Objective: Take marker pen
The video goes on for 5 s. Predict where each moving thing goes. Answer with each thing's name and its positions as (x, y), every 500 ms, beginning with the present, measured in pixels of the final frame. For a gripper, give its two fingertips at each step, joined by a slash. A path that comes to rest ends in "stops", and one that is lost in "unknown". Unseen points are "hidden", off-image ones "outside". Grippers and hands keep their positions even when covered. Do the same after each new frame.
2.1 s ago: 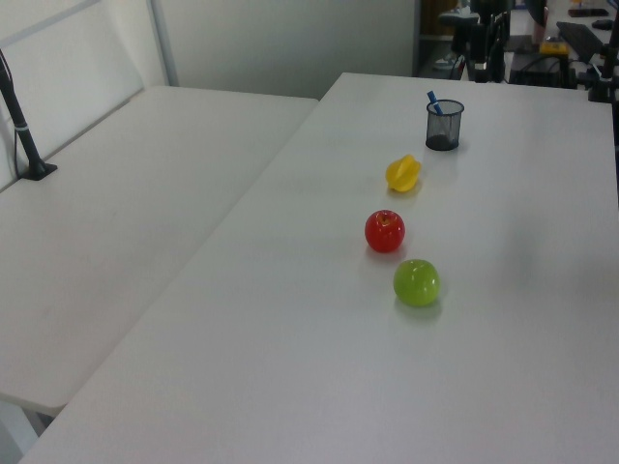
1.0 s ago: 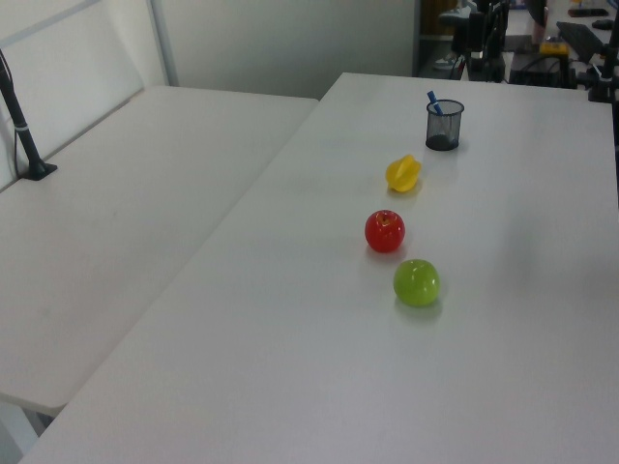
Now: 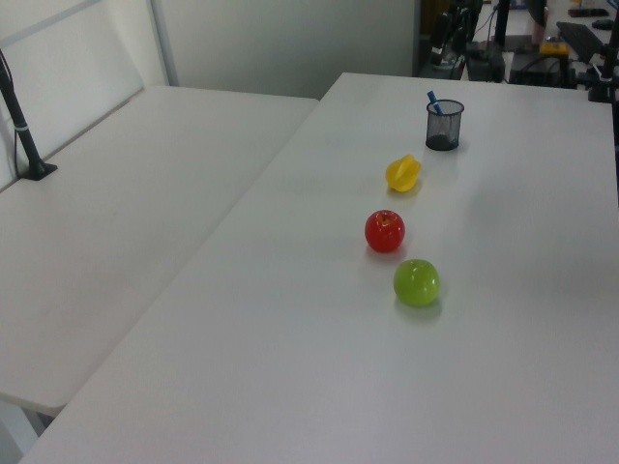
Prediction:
gripper: (455, 51)/(435, 64) (451, 46)/(429, 59) (447, 48)/(425, 61) (447, 50)/(423, 63) (443, 55)/(419, 68) (446, 70)/(423, 83) (447, 75)/(426, 87) (445, 80)/(425, 89) (441, 88)/(426, 94) (438, 90)/(428, 94) (436, 91)/(430, 93)

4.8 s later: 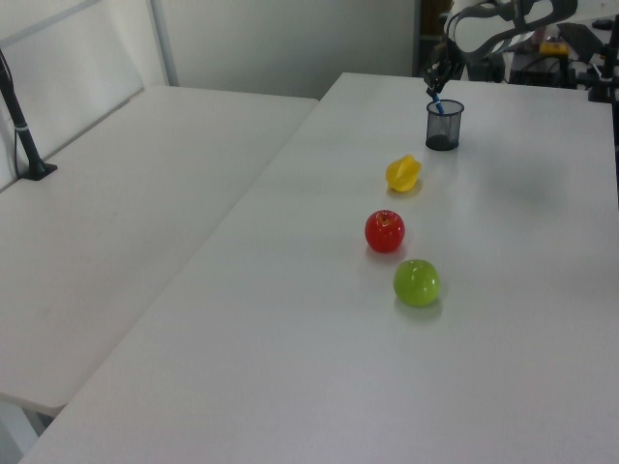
blue and white marker pen: (443, 117) (443, 116) (441, 112) (439, 93) (438, 63) (444, 49) (462, 55) (475, 81) (480, 117) (482, 143) (479, 183)
gripper: (437, 91)/(430, 94) (435, 90)/(431, 92) (434, 88)/(429, 90) (430, 67)/(425, 69) (434, 31)/(429, 32) (441, 13)/(436, 14) (451, 22)/(447, 22) (454, 54)/(450, 55) (452, 92)/(449, 94) (450, 122)/(447, 124) (445, 164)/(443, 167)

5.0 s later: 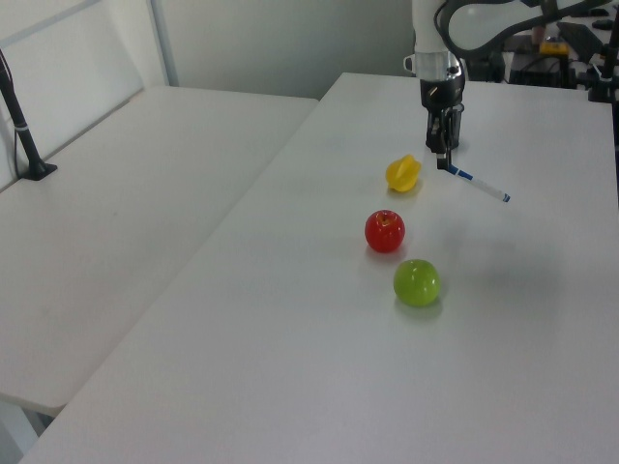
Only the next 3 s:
blue and white marker pen: (479, 184) (468, 208) (461, 225) (459, 231) stops
gripper: (445, 165)/(443, 168) (435, 191)/(433, 195) (431, 203)/(428, 209) (432, 202)/(427, 212) (430, 171)/(419, 188) (458, 101)/(441, 118) (484, 71)/(467, 86)

